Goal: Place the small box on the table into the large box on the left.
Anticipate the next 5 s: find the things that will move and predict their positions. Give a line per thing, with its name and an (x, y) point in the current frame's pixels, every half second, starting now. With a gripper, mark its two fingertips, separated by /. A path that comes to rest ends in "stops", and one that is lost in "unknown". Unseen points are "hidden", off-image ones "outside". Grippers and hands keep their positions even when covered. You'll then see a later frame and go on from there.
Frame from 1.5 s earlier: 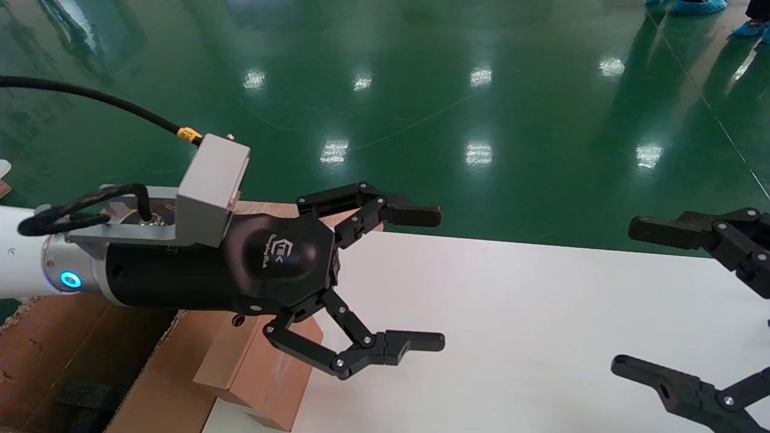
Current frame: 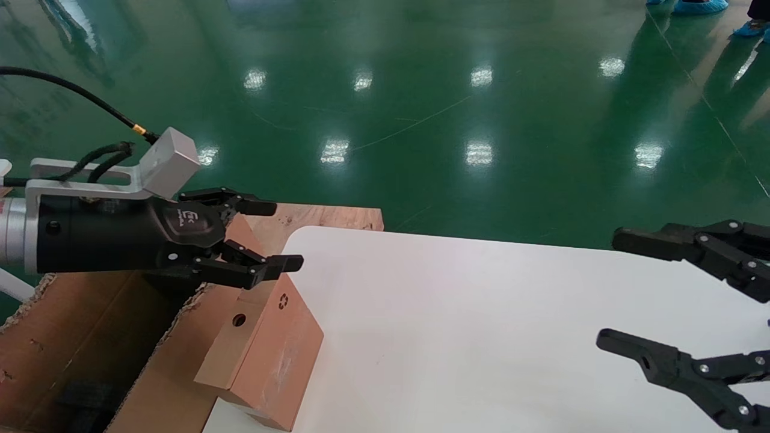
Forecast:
left gripper: (276, 208)/(302, 262) (265, 209)/(294, 257) (254, 210)/(286, 252) (244, 214)/(278, 251) (229, 230)/(268, 259) (238, 225)/(279, 251) (241, 213)/(285, 235) (243, 238)/(286, 264) (248, 261)/(287, 288) (254, 278)/(288, 306) (256, 291)/(288, 319)
right gripper: (614, 239)/(598, 339) (608, 254)/(597, 319) (602, 269)/(596, 298) (598, 275)/(595, 289) (600, 260)/(593, 305) (613, 240)/(598, 335) (626, 229)/(610, 357) (630, 227)/(613, 363) stops

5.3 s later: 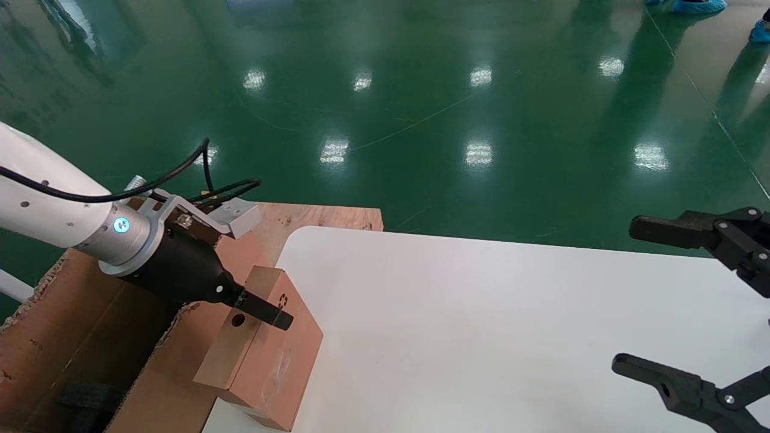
small cardboard box: (260, 348) (260, 348) (258, 348) (258, 343) (272, 274) (215, 141) (106, 152) (94, 201) (107, 250) (120, 299) (115, 312)
left gripper: (259, 293)/(291, 322) (259, 295)/(290, 322) (261, 298)/(286, 320) (263, 296)/(282, 312) (271, 231)/(289, 243) (205, 104)/(222, 112) (95, 112)/(109, 119) (90, 160)/(102, 169) (111, 210)/(123, 221) (133, 261)/(144, 272) (124, 269)/(135, 281)

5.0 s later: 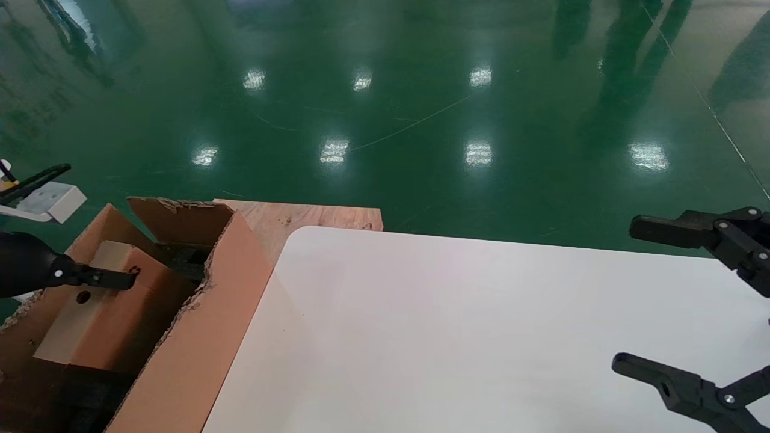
small cardboard box: (115, 312) (79, 321) (55, 332) (66, 328) (78, 325) (96, 325) (136, 348) (155, 361) stops
left gripper: (124, 269)/(135, 281) (89, 273)/(99, 285) (59, 284)/(67, 296) (58, 282)/(69, 299) (56, 279)/(70, 301) (56, 274)/(75, 301) (96, 238)/(123, 268) (201, 184)/(235, 216) (324, 141)/(361, 180) (365, 130)/(405, 172) (409, 165)/(443, 218)

